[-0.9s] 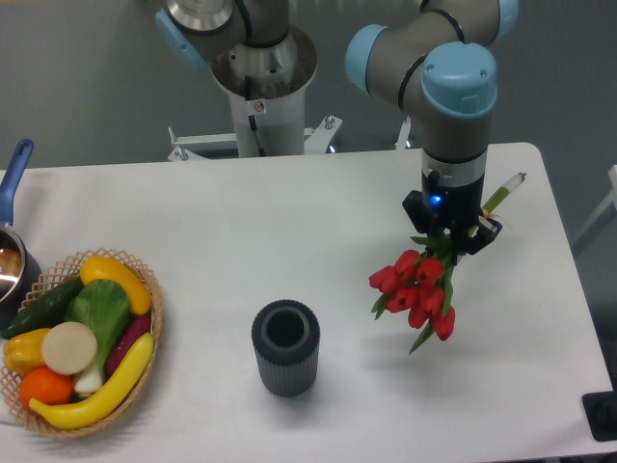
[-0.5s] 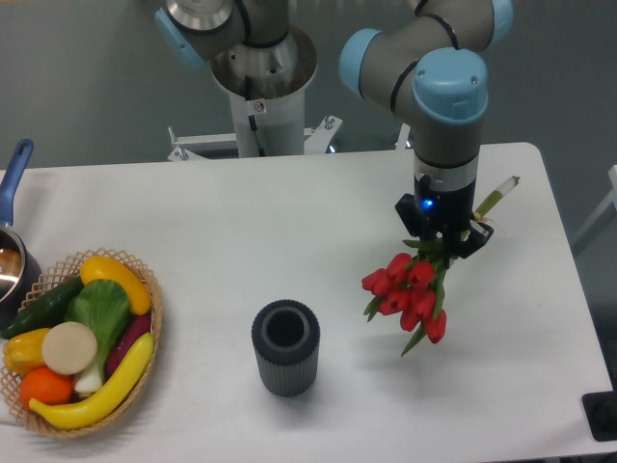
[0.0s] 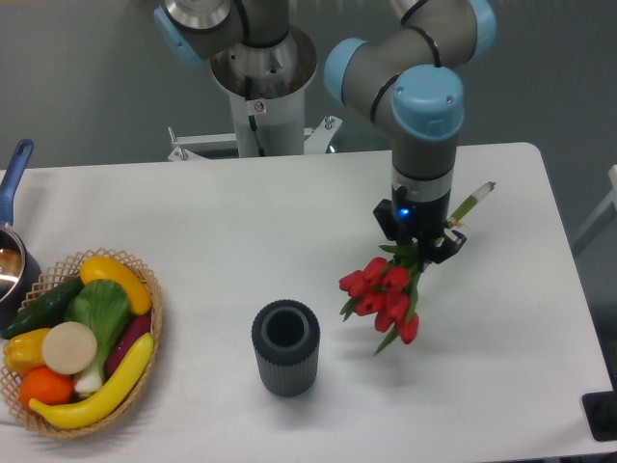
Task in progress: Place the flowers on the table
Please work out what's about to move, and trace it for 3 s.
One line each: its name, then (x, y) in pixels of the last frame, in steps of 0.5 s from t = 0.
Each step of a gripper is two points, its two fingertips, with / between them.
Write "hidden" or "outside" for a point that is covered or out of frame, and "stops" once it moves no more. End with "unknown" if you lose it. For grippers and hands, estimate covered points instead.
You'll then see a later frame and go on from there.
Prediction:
red tulip bouquet: (401, 281) (375, 286) (357, 299) (354, 310) stops
gripper: (426, 267)/(408, 258) (394, 275)/(377, 265) (379, 285)/(363, 275) (374, 295)/(355, 282) (384, 298)/(349, 274) (402, 295)/(358, 267) (430, 280)/(382, 256)

